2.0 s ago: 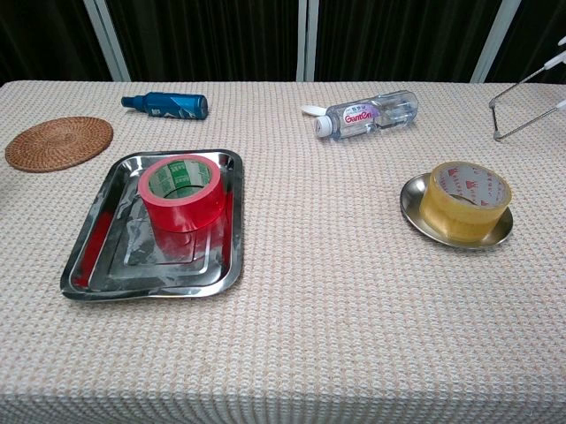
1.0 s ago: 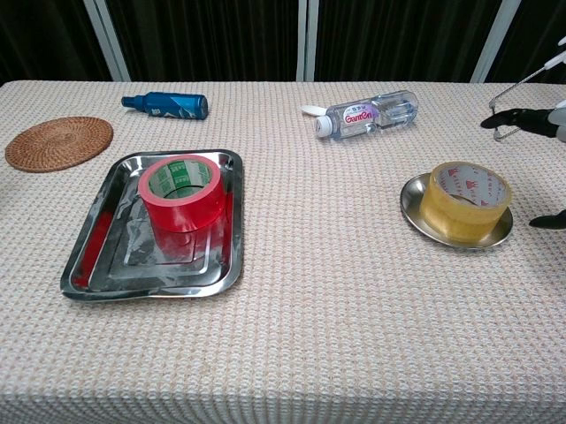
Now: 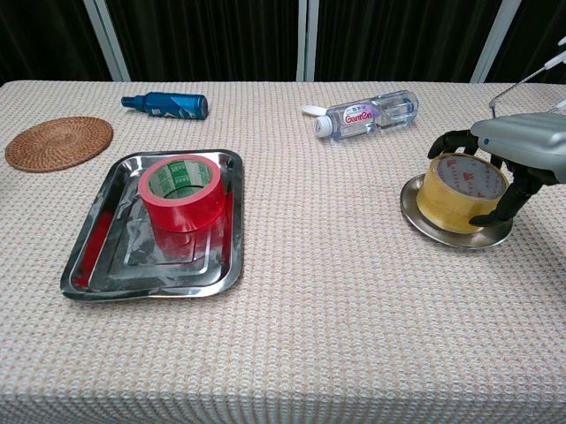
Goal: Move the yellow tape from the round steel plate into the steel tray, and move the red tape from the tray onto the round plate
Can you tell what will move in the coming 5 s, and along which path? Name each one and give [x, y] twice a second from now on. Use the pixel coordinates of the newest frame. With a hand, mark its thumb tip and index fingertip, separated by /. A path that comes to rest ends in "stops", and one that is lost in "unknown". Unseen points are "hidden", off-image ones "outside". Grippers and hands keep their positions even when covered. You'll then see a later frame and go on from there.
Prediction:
yellow tape roll: [462, 193] [393, 170] [312, 206] [305, 225] stops
red tape roll: [181, 193] [181, 193] [181, 193] [181, 193] [181, 193] [181, 193] [182, 192] [194, 178] [246, 133] [282, 139] [293, 145]
left robot hand: outside outside outside outside [61, 193]/[113, 86] [123, 207]/[178, 115] [154, 216]/[217, 142] [171, 205]/[228, 145] [223, 159]/[280, 100] [249, 156]/[303, 88] [230, 177]/[296, 86]
right robot hand: [471, 222]/[429, 156] [406, 203]/[355, 131] [327, 238]/[272, 170] [347, 235]/[278, 141] outside outside outside outside outside outside outside

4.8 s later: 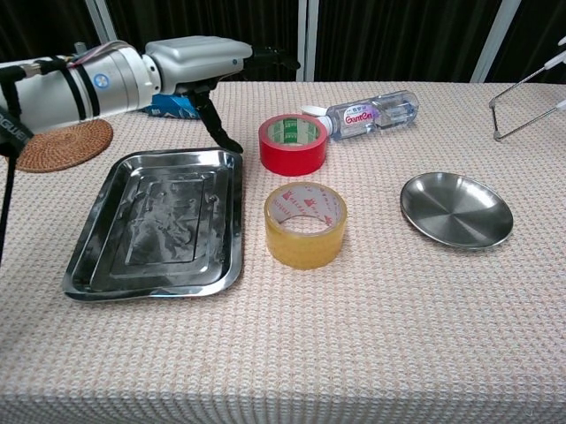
yellow tape roll: [305, 225] [305, 225] [305, 225] [304, 225] [248, 191] [189, 170] [167, 178] [172, 179] stops
left robot hand: [241, 151]/[299, 66] [213, 215]/[291, 116] [253, 248]/[348, 173] [267, 245]/[346, 195] [216, 210]/[285, 161] [158, 192]/[224, 131] [109, 198]/[171, 112] outside outside outside outside
right robot hand: outside outside outside outside outside outside outside [429, 124]/[378, 34] [360, 152]/[314, 84] [322, 165]/[277, 105] [304, 169]/[261, 109]

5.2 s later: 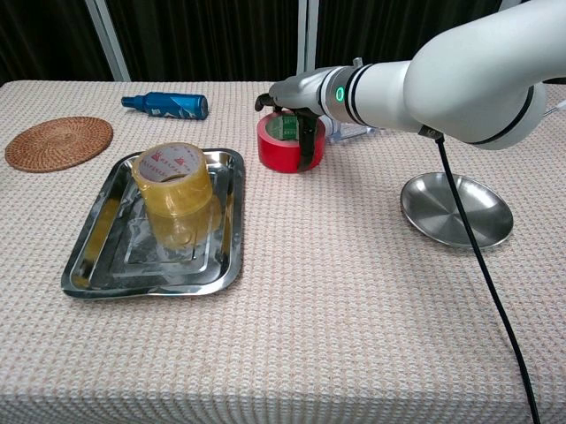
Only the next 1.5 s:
red tape roll: [291, 141] [289, 102] [489, 136] [473, 192]
right robot hand: [300, 169]/[257, 109] [299, 136]/[250, 62] [499, 181]/[440, 79] [486, 232]/[428, 142]

